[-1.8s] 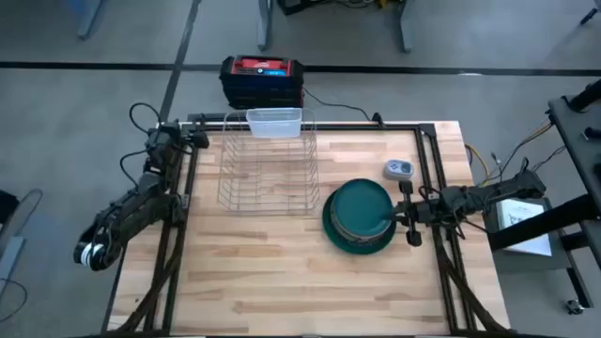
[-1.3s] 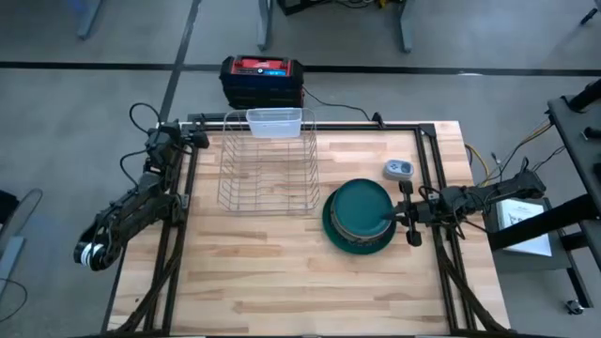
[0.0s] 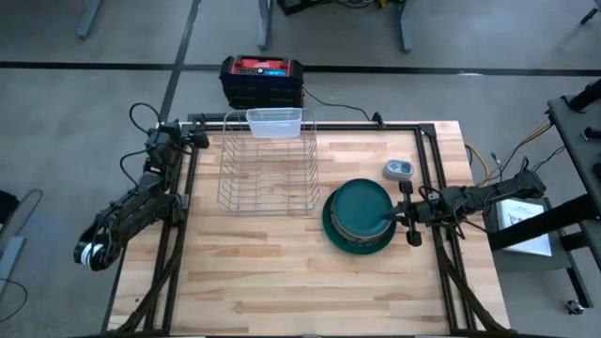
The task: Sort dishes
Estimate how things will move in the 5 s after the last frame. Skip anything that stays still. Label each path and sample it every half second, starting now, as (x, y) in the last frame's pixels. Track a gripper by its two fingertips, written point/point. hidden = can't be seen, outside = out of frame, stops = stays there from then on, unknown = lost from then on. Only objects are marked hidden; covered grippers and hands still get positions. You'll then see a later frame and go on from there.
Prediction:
robot's left gripper: (179, 119)/(195, 120) (179, 119)/(195, 121) (179, 119)/(195, 121) (179, 119)/(195, 121) (181, 121)/(196, 122) (174, 117)/(190, 119) (191, 119)/(197, 136) (184, 112)/(188, 129) (210, 103)/(211, 121) (243, 123)/(242, 141) (292, 158)/(290, 177)
robot's right gripper: (381, 218)/(381, 218) (381, 218)/(381, 218) (381, 218)/(381, 218) (381, 218)/(381, 218) (381, 218)/(381, 218) (381, 216)/(381, 216) (381, 188)/(381, 188) (398, 165)/(398, 165) (403, 160)/(403, 160) stops

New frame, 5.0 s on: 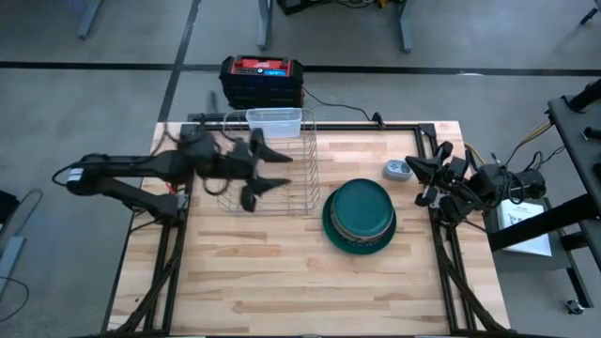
robot's left gripper: (292, 158)/(290, 177) (330, 170)/(333, 186) (352, 175)/(355, 191) (354, 173)/(359, 188) (351, 172)/(356, 186) (347, 172)/(353, 185) (346, 170)/(352, 183) (342, 171)/(349, 183) (340, 172)/(347, 185) stops

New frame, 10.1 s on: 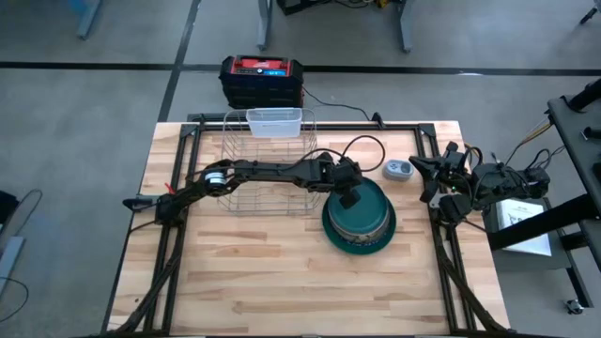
small dark green plate: (358, 206) (362, 207) (364, 207) (370, 205) (369, 200) (350, 182) (313, 146) (293, 135) (274, 127) (265, 129) (275, 129)
robot's left gripper: (344, 177)/(345, 178) (351, 177)/(352, 178) (357, 178)/(357, 179) (360, 175)/(360, 175) (361, 172)/(361, 172) (335, 150)/(335, 150) (291, 114)/(291, 114) (267, 100)/(267, 100) (263, 98)/(263, 98) (258, 98)/(258, 98) (268, 97)/(268, 97)

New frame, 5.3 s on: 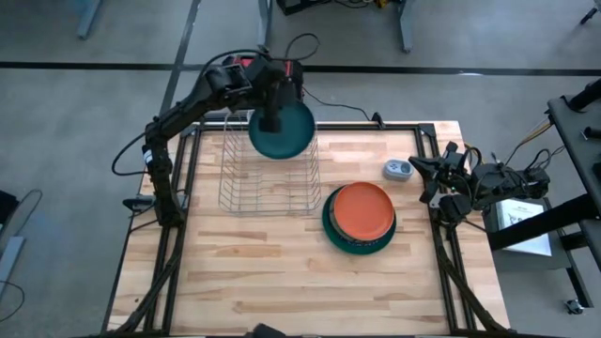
small dark green plate: (282, 129) (290, 136) (279, 123) (277, 126) (280, 133) (280, 139) stops
robot's left gripper: (284, 96)/(284, 96) (299, 105)/(299, 105) (288, 96)/(288, 96) (286, 96)/(286, 96) (282, 107)/(282, 107) (281, 117)/(281, 117) (280, 121)/(280, 121) (279, 122)/(279, 122) stops

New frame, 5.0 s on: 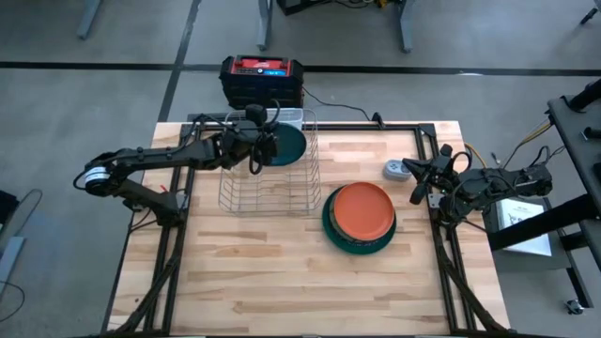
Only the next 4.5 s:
small dark green plate: (278, 144) (278, 144) (276, 145) (274, 146) (271, 146) (267, 146) (264, 146) (266, 146) (269, 146) (273, 147)
robot's left gripper: (279, 125)/(279, 127) (278, 123)/(279, 133) (276, 127)/(277, 137) (271, 129)/(273, 139) (262, 130)/(264, 140) (250, 129)/(253, 138) (245, 128)/(248, 137) (249, 129)/(249, 130) (253, 130)/(253, 131) (264, 129)/(265, 132)

